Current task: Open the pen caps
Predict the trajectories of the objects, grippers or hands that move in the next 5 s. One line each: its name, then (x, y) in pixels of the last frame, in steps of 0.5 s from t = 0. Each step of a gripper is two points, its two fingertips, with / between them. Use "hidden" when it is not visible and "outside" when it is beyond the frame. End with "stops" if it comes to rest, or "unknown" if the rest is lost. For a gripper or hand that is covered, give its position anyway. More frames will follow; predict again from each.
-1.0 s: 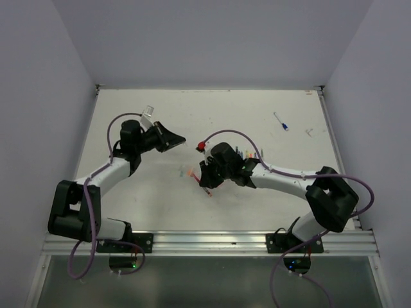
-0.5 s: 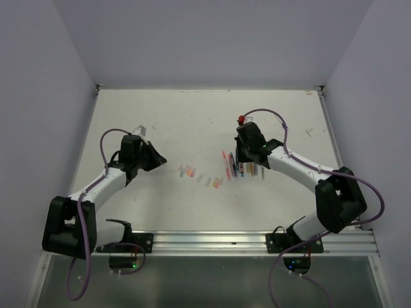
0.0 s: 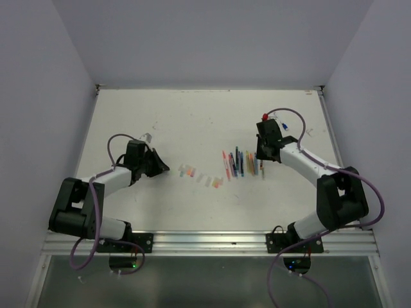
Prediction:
white pen: (280, 121) (280, 121) (280, 121) (280, 121) (280, 121) (281, 121) hidden (240, 125) (222, 135) (206, 141) (201, 144)
blue pen cap: (285, 127) (285, 127) (285, 127) (285, 127) (285, 127) (285, 127) (282, 127) (255, 133) (223, 146) (206, 153) hidden
robot's left gripper: (168, 169)/(168, 168) (171, 171)/(173, 170) (170, 171)/(174, 169) (169, 170)/(174, 168) (167, 170)/(176, 167) (168, 169)/(176, 167) (168, 170)/(176, 167) (170, 167)/(177, 165) (188, 162)/(195, 162) (195, 159)/(203, 159) (196, 158)/(204, 158)
robot's right gripper: (261, 156)/(262, 156) (259, 161)/(260, 161) (258, 162)/(261, 162) (258, 140)/(267, 141) (273, 122)/(291, 126) (275, 123)/(291, 127) (278, 125)/(283, 126) (268, 131)/(269, 131) (221, 142)/(222, 142) (205, 148)/(206, 148) (200, 153)/(200, 153)

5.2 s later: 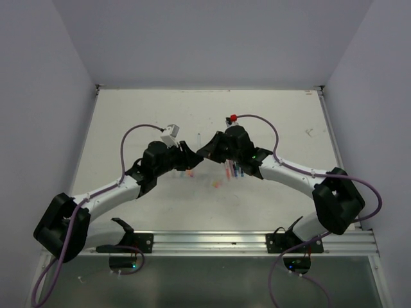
white pen: (199, 145) (200, 146) hidden (193, 148) (200, 127) hidden hidden hidden hidden hidden (268, 165)
blue pen cap: hidden hidden hidden (195, 162) (196, 174) hidden hidden hidden hidden hidden hidden
robot's left gripper: (197, 158)/(203, 157) (199, 159)/(201, 159) (198, 159)/(199, 159) (197, 166)/(198, 166) (199, 178)/(200, 178) (169, 166)/(170, 165) (164, 172)/(165, 171) (168, 174)/(169, 174) (168, 174)/(170, 174) (167, 174)/(173, 171) (164, 170)/(175, 166)
robot's right gripper: (198, 153)/(199, 153) (197, 154)/(199, 155) (191, 152)/(195, 152) (189, 156)/(190, 156) (192, 133)/(192, 133) (245, 144)/(246, 145) (261, 165)/(263, 165) (265, 166)/(267, 167) (265, 169)/(268, 170) (264, 169)/(268, 170) (263, 163)/(272, 164)

